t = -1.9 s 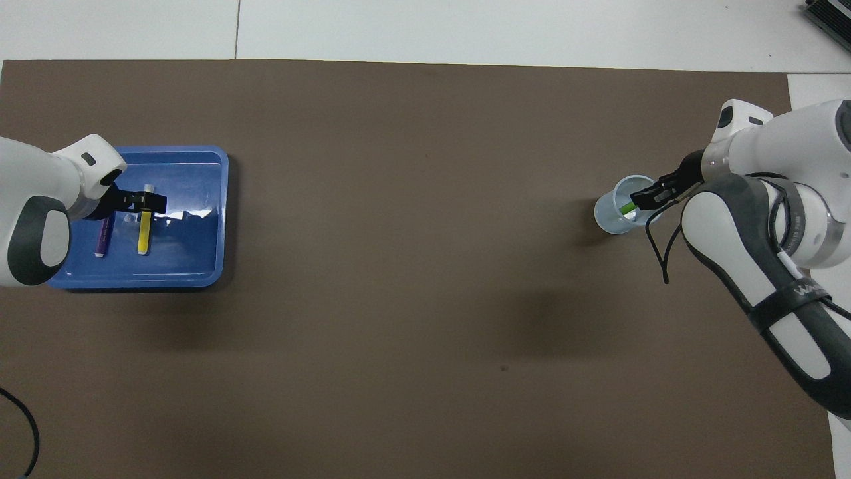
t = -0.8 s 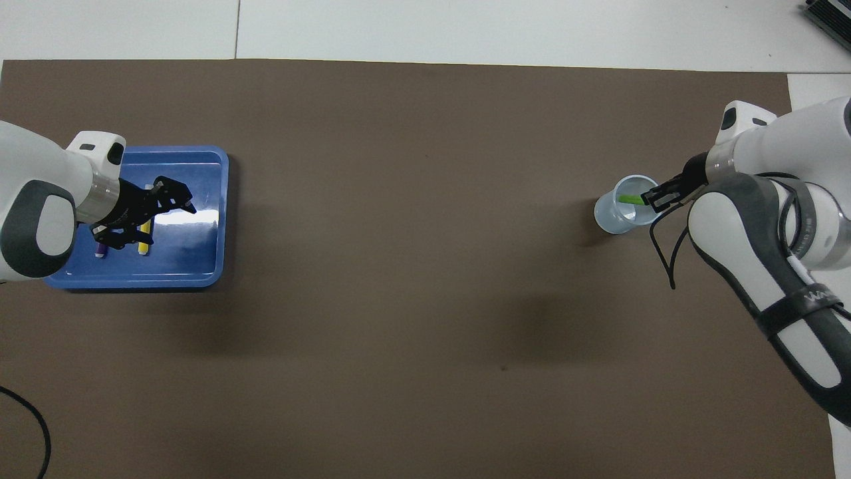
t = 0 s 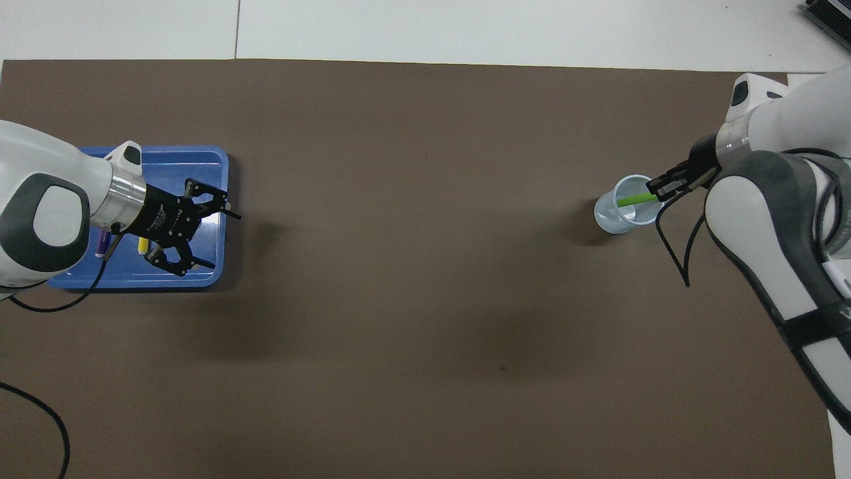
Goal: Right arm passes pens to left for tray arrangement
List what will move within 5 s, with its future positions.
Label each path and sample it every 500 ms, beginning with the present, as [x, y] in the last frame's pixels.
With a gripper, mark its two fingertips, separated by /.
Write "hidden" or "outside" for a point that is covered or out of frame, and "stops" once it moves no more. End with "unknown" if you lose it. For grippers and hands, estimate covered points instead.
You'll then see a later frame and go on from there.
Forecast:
robot's left gripper: [244, 216]/[224, 262] [257, 218]/[237, 266] [259, 220]/[240, 267] stops
robot's right gripper: [656, 184]/[656, 184] [658, 173]/[644, 182] [675, 178]/[643, 195] [669, 186]/[640, 202] [661, 190]/[644, 200] [652, 195]/[652, 195] [666, 188]/[640, 203] [666, 197]/[644, 209] [659, 200]/[653, 204] [663, 198]/[647, 207] [662, 190]/[640, 202]

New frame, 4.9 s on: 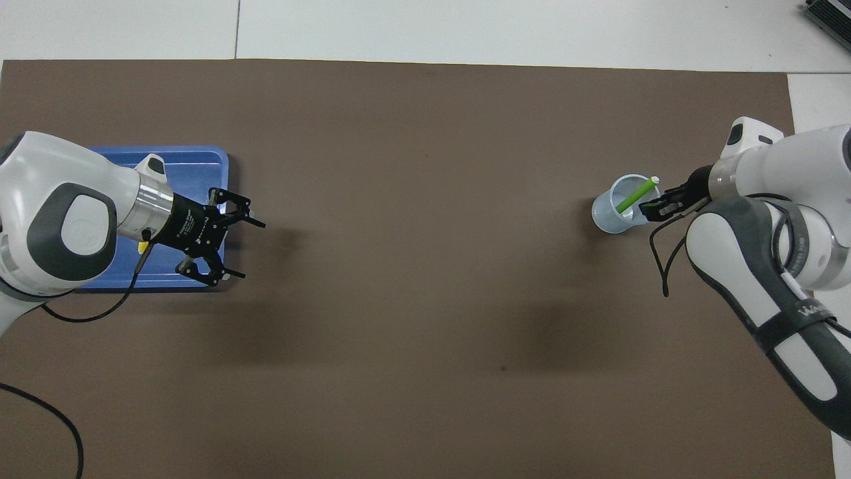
robot's right gripper: [664, 192]/[642, 204] [664, 180]/[635, 196] [659, 180]/[634, 194] [658, 175]/[632, 189] [654, 177]/[629, 190] [651, 178]/[631, 189] [658, 171]/[631, 184] [650, 173]/[631, 183] [646, 172]/[637, 177] stops

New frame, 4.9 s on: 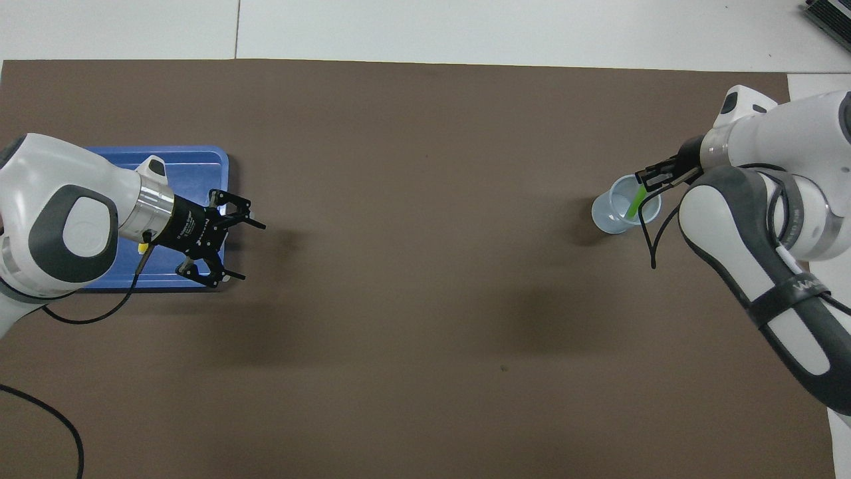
green marker pen: [638, 198] [646, 191] [636, 190] [591, 198] [532, 195] [463, 187] [415, 175] [380, 162] [369, 174] [354, 195] [355, 197]
robot's left gripper: [259, 227]/[241, 273] [259, 226]/[241, 272] [264, 228]/[245, 273] [267, 229]/[248, 275] [272, 221]/[260, 269] [305, 192]/[307, 243] [303, 160]/[316, 207] [287, 145]/[301, 199] [257, 149]/[266, 206] [272, 126]/[281, 193] [327, 134]/[335, 202]
robot's right gripper: [647, 173]/[638, 177] [660, 158]/[651, 162] [660, 144]/[649, 150] [602, 157]/[590, 160] [557, 159]/[546, 157] [488, 156]/[477, 150] [430, 150]/[420, 139] [427, 147]/[418, 136] [413, 158]/[404, 148] [398, 176]/[387, 167] [398, 176]/[387, 167]

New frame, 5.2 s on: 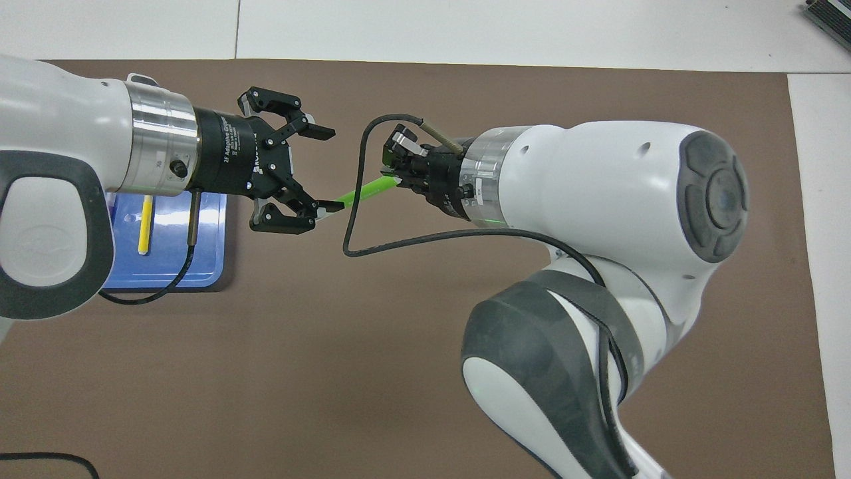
green marker pen: [355, 197] [356, 196] [358, 193] [357, 189] [355, 192] [333, 255] [340, 293] [302, 308] [262, 298] [236, 261] [204, 225]
robot's left gripper: [327, 136]/[338, 201] [329, 144]/[342, 206] [345, 165]/[353, 211] [351, 184]/[353, 196] [340, 198]/[341, 210] [327, 243]/[324, 253] [333, 276]/[328, 286] [316, 292]/[308, 298] [260, 277]/[250, 279] [245, 238]/[235, 238] [194, 200]/[185, 200]
robot's right gripper: [398, 176]/[388, 167] [400, 174]/[390, 165] [401, 174]/[391, 165] [401, 172]/[391, 163] [413, 179]/[390, 158] [489, 187]/[432, 163] [567, 192]/[505, 189] [645, 194]/[582, 199] [675, 203]/[608, 216] [701, 198]/[633, 215] [713, 208]/[644, 226]

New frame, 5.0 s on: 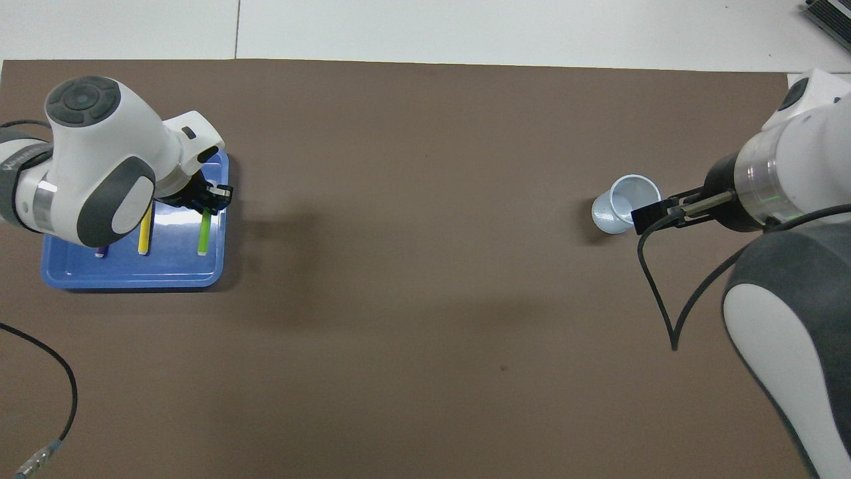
robot's left gripper: [195, 201]/[186, 200] [196, 209]/[188, 208] [198, 218]/[190, 218] [201, 219]/[189, 218] [207, 220]/[181, 218] [212, 217]/[165, 215] [200, 201]/[152, 199] [185, 185]/[132, 183] [173, 170]/[114, 166] [159, 170]/[96, 169] [124, 152]/[50, 154]
robot's right gripper: [712, 208]/[644, 226] [735, 213]/[667, 226] [734, 209]/[666, 222] [727, 208]/[658, 223] [725, 211]/[657, 226] [731, 227]/[664, 239] stops

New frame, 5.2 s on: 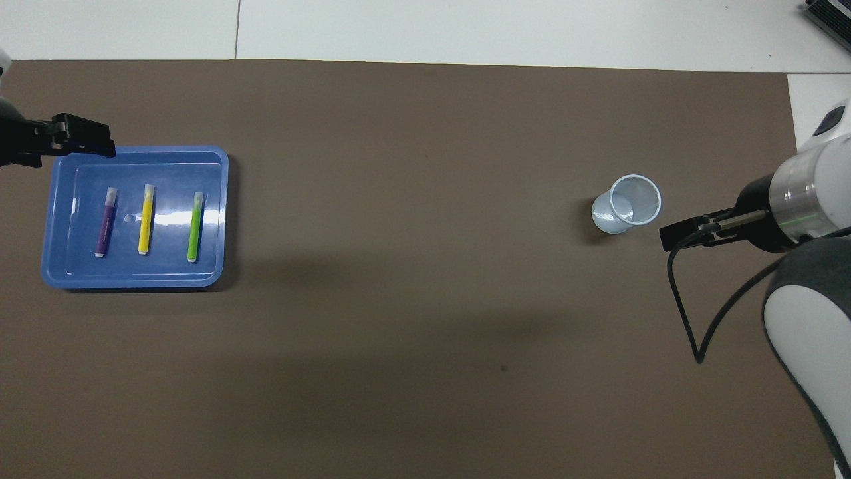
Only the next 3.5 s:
robot's left gripper: [108, 148]/[37, 157] [103, 146]/[27, 151] [74, 147]/outside [73, 171]/outside [71, 202]/outside [71, 218]/outside [76, 219]/outside unknown

